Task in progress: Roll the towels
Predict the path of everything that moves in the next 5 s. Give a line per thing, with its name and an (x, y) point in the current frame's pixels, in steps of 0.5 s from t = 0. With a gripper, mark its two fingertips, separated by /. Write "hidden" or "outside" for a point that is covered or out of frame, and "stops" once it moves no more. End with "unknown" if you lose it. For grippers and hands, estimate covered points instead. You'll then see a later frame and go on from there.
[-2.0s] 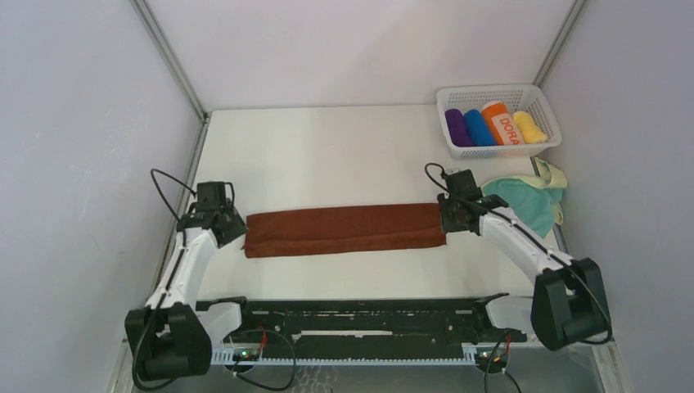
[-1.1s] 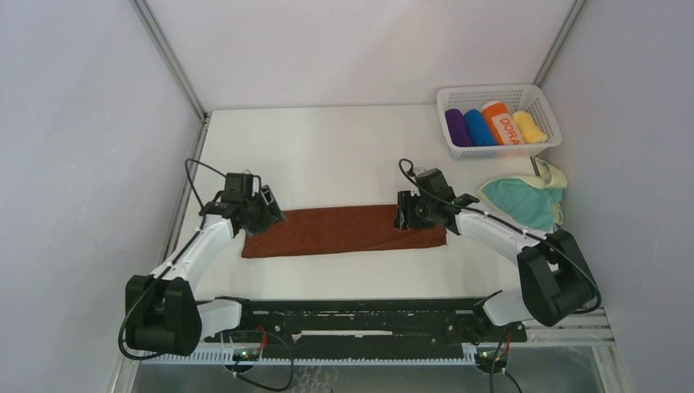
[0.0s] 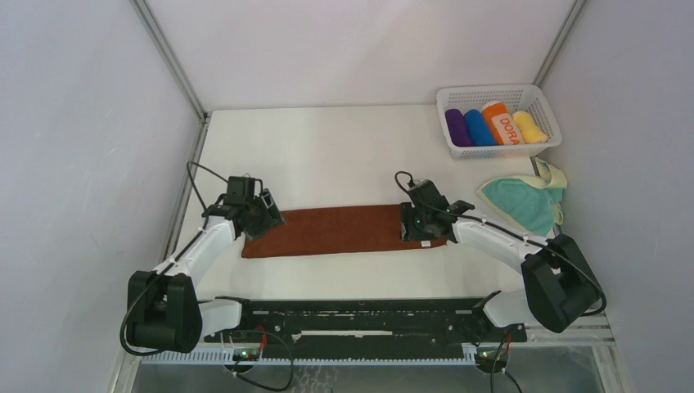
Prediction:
robot's left gripper: (265, 231)/(283, 221) (264, 225)/(271, 220) (257, 216)/(261, 213) (251, 210)/(260, 205) (246, 214)/(256, 208) (252, 224)/(257, 221) (246, 220)/(257, 213) (248, 216)/(260, 208) (251, 221)/(264, 214) (238, 207)/(257, 199) (217, 216)/(248, 204)
robot's right gripper: (402, 237)/(416, 236) (408, 210)/(421, 213) (417, 206)/(429, 212) (419, 204)/(431, 210) (412, 211)/(424, 216) (418, 230)/(429, 235) (419, 227)/(430, 232) (418, 194)/(429, 200) (433, 197)/(443, 204) (447, 205)/(460, 209) (444, 221)/(457, 223)

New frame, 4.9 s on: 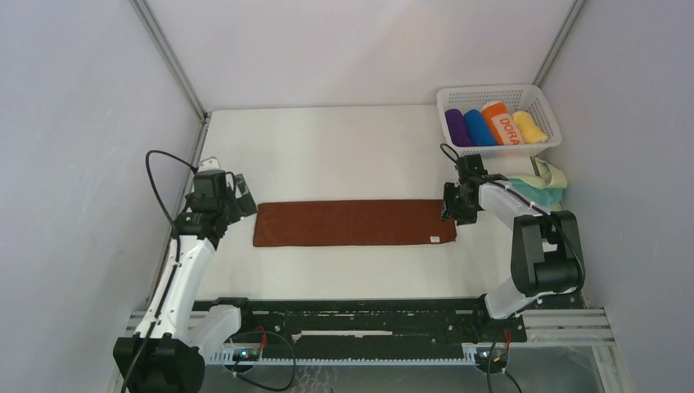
brown towel: (355, 223) (355, 223) (355, 223) (405, 216) (386, 219) (374, 221) (367, 222) (362, 223) stops
robot's left gripper: (217, 216)/(248, 204) (220, 216)/(251, 205) (222, 215)/(253, 205) (238, 215)/(268, 206) (265, 223)/(290, 212) (286, 231)/(305, 217) (302, 231)/(313, 222) (311, 234)/(317, 230) stops
robot's right gripper: (444, 221)/(457, 223) (445, 222)/(456, 224) (448, 222)/(449, 222) (493, 195)/(494, 195) (424, 199)/(424, 199) (372, 210)/(372, 210) (346, 213)/(346, 213) (338, 216)/(339, 216) (333, 218)/(334, 218) (328, 218)/(329, 218) (322, 218)/(323, 218)

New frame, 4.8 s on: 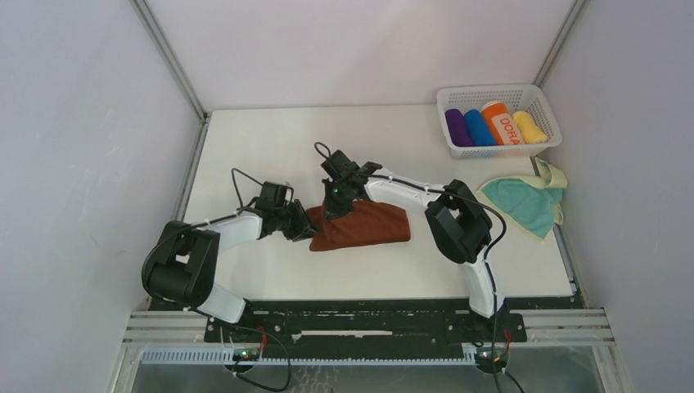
brown towel: (359, 225) (356, 225) (352, 226) (351, 226) (351, 226) (348, 226) (343, 227) (338, 229) stops
robot's left gripper: (314, 234)/(319, 231) (314, 234)/(319, 231) (312, 235)/(318, 231) (281, 243)/(297, 233) (317, 214)/(330, 208) (308, 244)/(315, 240) (300, 243)/(306, 239) (289, 245)/(297, 237) (296, 208)/(302, 202) (289, 216)/(291, 213) (286, 214)/(293, 204)
robot's right gripper: (325, 220)/(325, 220) (320, 218)/(320, 218) (316, 220)/(318, 220) (318, 215)/(329, 214) (362, 216)/(374, 218) (369, 216)/(380, 219) (372, 229)/(382, 232) (374, 229)/(383, 233) (363, 199)/(370, 204) (370, 198)/(376, 203) (370, 201)/(375, 205)

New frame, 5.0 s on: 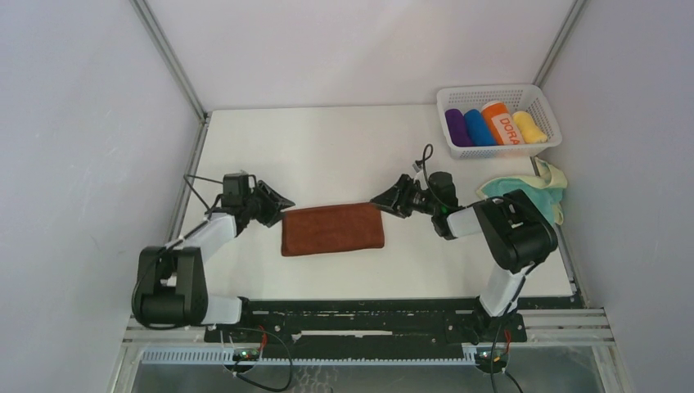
brown towel: (333, 229) (335, 225) (338, 221) (337, 215) stops
robot's left gripper: (286, 213)/(293, 204) (296, 246)/(302, 239) (295, 228)/(300, 221) (304, 194)/(319, 188) (320, 192)/(328, 190) (328, 186)/(339, 185) (334, 188)/(355, 193) (285, 189)/(314, 183) (281, 246)/(304, 232) (287, 247)/(305, 230) (290, 247)/(305, 230)
robot's right gripper: (370, 201)/(375, 205) (361, 236)/(366, 240) (356, 250)/(361, 254) (351, 248)/(358, 249) (369, 223)/(376, 223) (354, 239)/(361, 239) (346, 251)/(356, 249) (357, 247)/(370, 239) (348, 246)/(357, 233) (351, 259)/(354, 246) (349, 261)/(351, 249)

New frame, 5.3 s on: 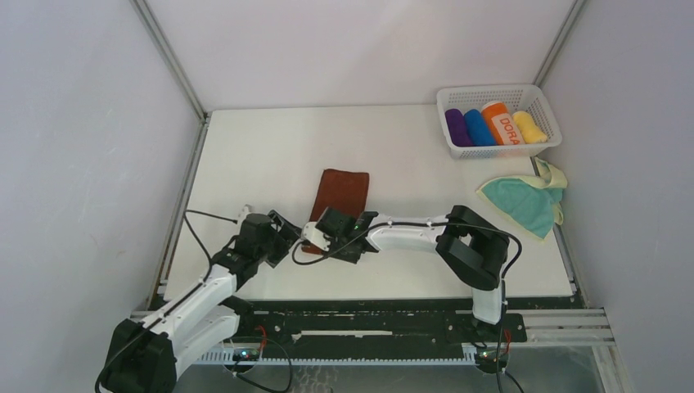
brown towel: (337, 214) (333, 224) stops
robot's left gripper: (287, 249)/(303, 231) (283, 255)/(299, 235) (285, 259)/(296, 244) (287, 253)/(294, 244) (293, 242)/(293, 242) (293, 246)/(293, 246) (292, 248)/(292, 247) (278, 246)/(294, 224) (278, 257)/(292, 238) (287, 253)/(297, 241) (289, 252)/(298, 241)
robot's right gripper: (347, 259)/(347, 254) (329, 265)/(329, 264) (327, 263)/(327, 262) (326, 266)/(326, 266) (320, 269)/(324, 265) (316, 270)/(323, 261) (320, 267)/(320, 266) (320, 251)/(320, 251) (324, 256)/(325, 256) stops

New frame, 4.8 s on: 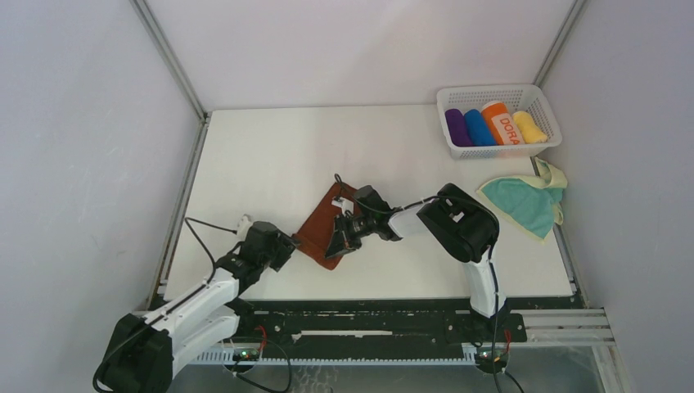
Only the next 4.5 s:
robot's left gripper: (288, 253)/(297, 242) (289, 252)/(297, 240) (290, 249)/(298, 237) (290, 249)/(298, 236) (290, 247)/(299, 233) (293, 244)/(302, 231) stops
robot's right gripper: (325, 257)/(325, 257) (325, 258)/(330, 256) (322, 263)/(329, 259) (328, 256)/(328, 256) (331, 256)/(332, 256) (331, 254)/(338, 249) (323, 264)/(330, 249) stops

